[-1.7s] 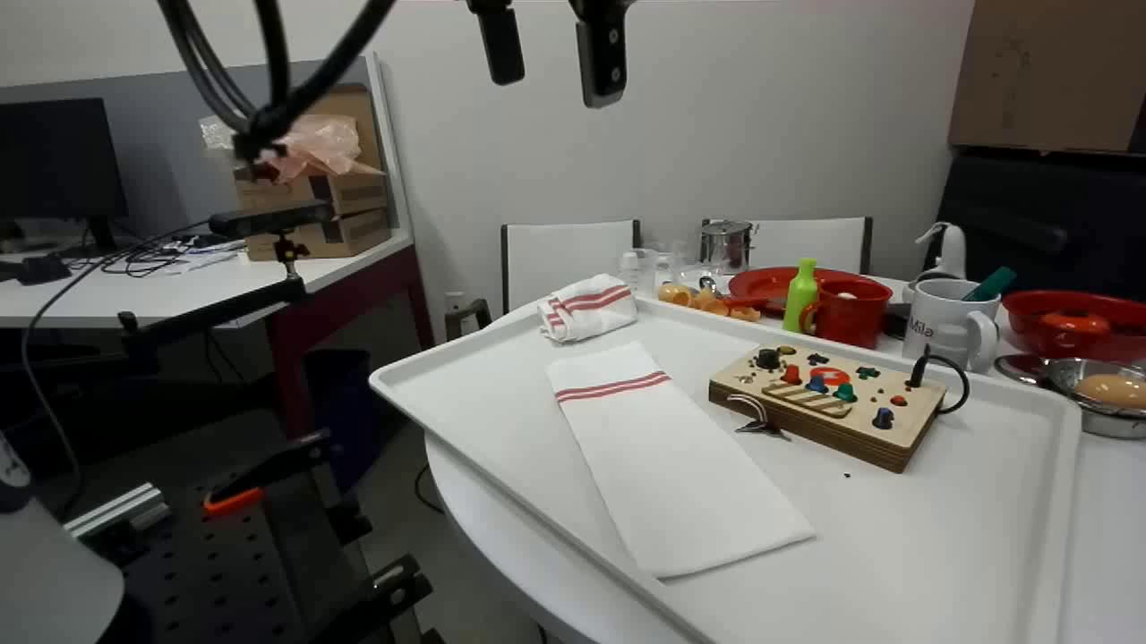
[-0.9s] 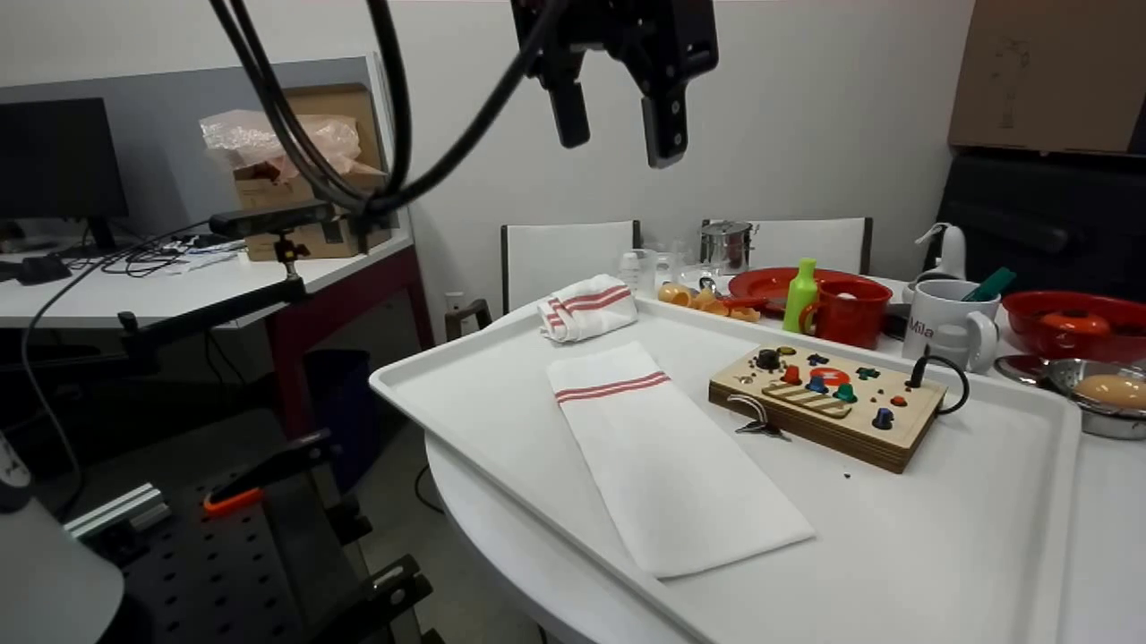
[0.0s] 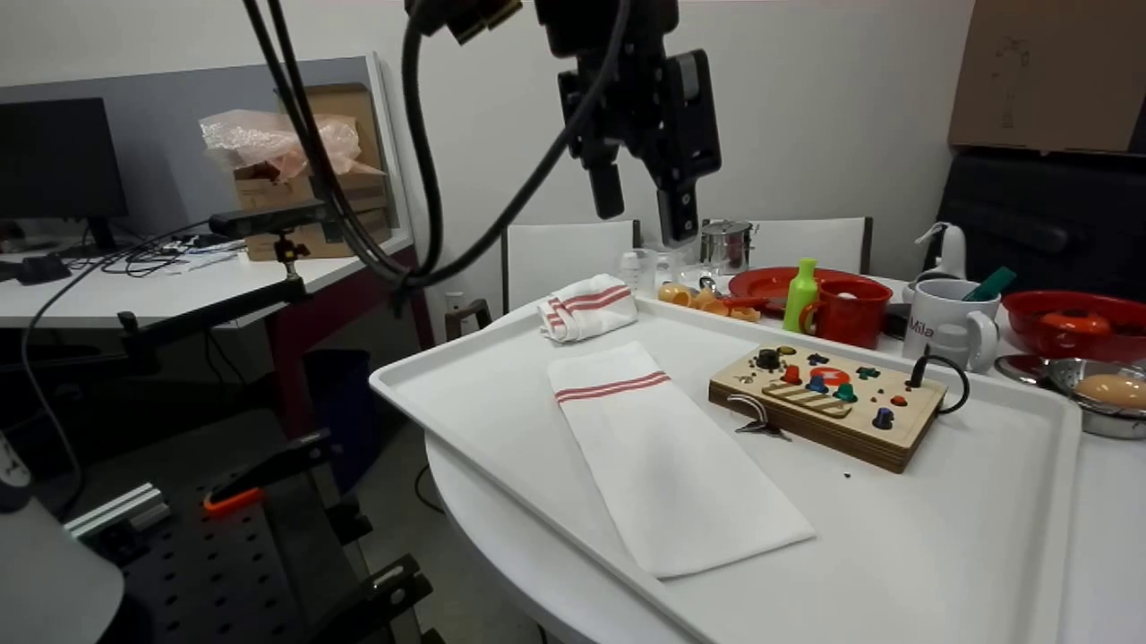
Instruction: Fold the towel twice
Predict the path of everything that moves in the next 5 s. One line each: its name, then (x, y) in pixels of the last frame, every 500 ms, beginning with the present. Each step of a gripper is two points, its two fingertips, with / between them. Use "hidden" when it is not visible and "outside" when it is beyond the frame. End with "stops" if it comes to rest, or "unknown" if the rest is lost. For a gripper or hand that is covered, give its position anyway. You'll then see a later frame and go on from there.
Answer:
white towel with red stripes: (670, 460) (670, 460) (670, 460) (670, 460) (670, 460) (670, 460) (670, 457) (668, 448) (672, 418) (663, 385) (638, 370)
gripper: (682, 245)/(616, 220) (747, 369)/(688, 326) (781, 475)/(723, 409) (763, 558)/(712, 469) (724, 582)/(683, 491) (710, 584)/(678, 505) (692, 571)/(682, 544) (697, 544)/(697, 543) (718, 449)/(718, 449) (680, 338)/(679, 338) (610, 315)/(609, 315)

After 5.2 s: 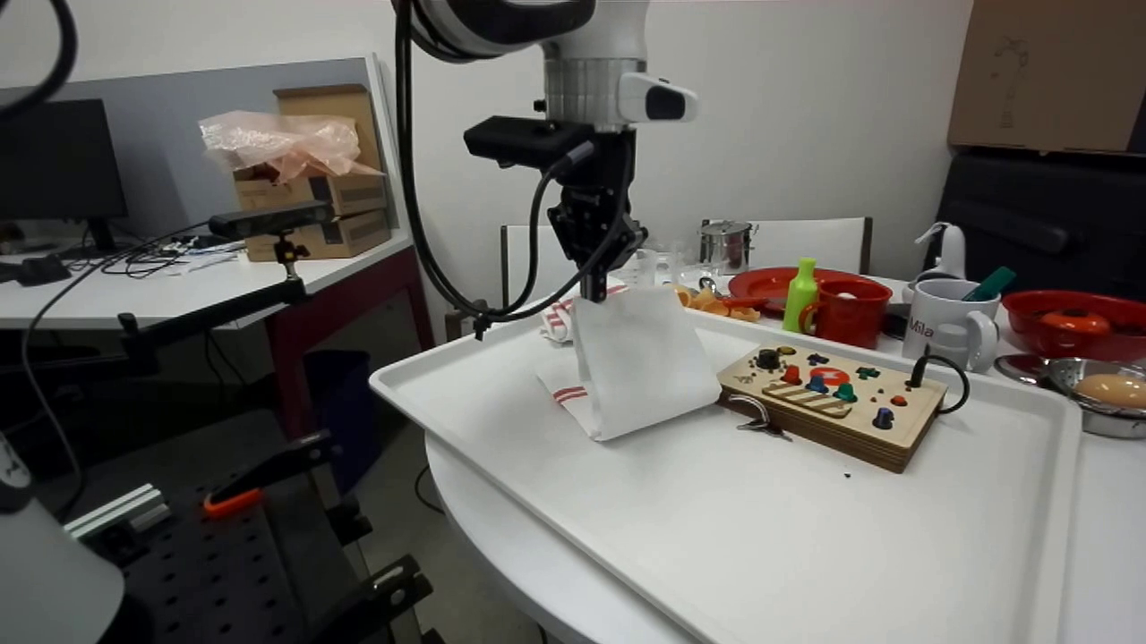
white towel with red stripes: (630, 365) (618, 359) (615, 369) (618, 385) (620, 388) (620, 388) (620, 388) (620, 388) (620, 388) (620, 385) (625, 367)
gripper: (596, 305)/(596, 304) (572, 287)/(571, 286) (564, 291)/(563, 291) (580, 304)/(550, 296) (622, 305)/(570, 288) (656, 349)/(608, 316) (664, 397)/(617, 353) (664, 421)/(624, 376) (660, 433)/(629, 395) (650, 414)/(644, 407) (665, 370)/(662, 367)

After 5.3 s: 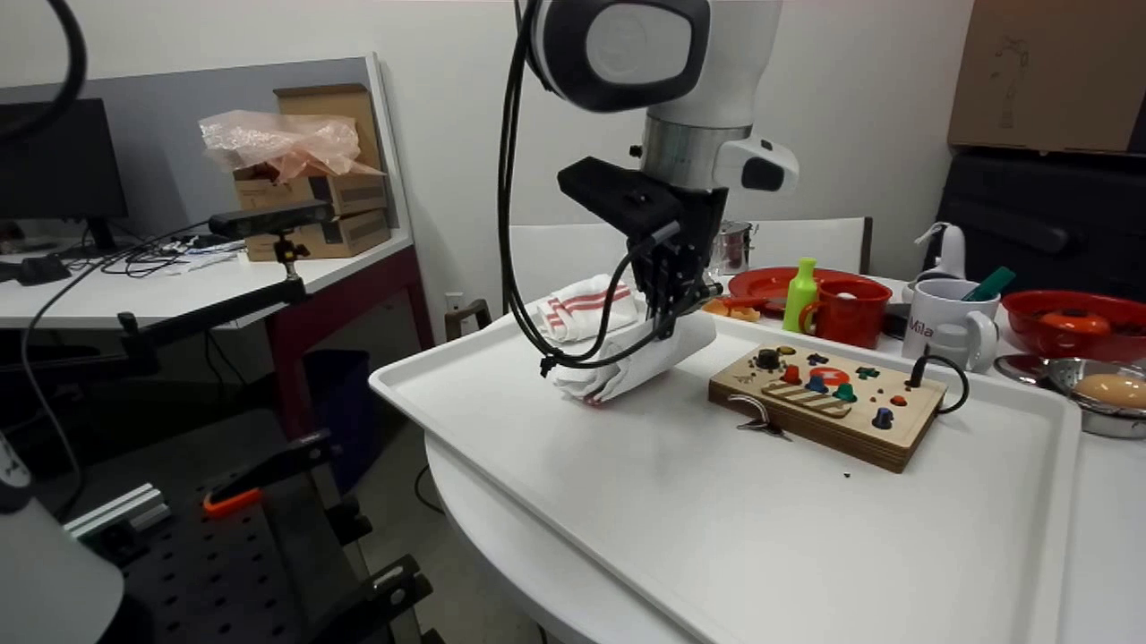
white towel with red stripes: (627, 358) (607, 351) (591, 347) (592, 347) (593, 346) (585, 342) stops
gripper: (661, 341)/(657, 338) (612, 326)/(608, 323) (587, 319)/(583, 317) (599, 319)/(595, 318) (599, 328)/(596, 328) (584, 319)/(581, 320) (568, 324)/(565, 324) (560, 333)/(555, 334) (572, 338)/(541, 343) (580, 330)/(536, 338) (568, 326)/(524, 332)

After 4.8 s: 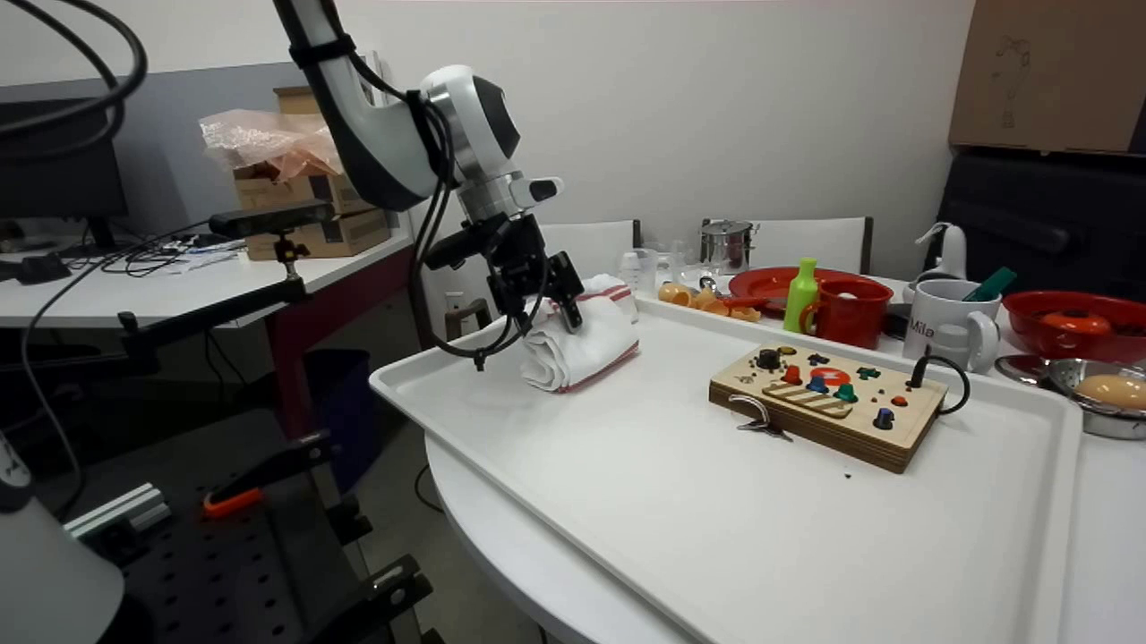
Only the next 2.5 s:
gripper: (575, 328)/(532, 335) (557, 328)/(514, 333) (545, 332)/(499, 335) (526, 333)/(478, 334) (547, 281)/(498, 284) (552, 259)/(504, 263)

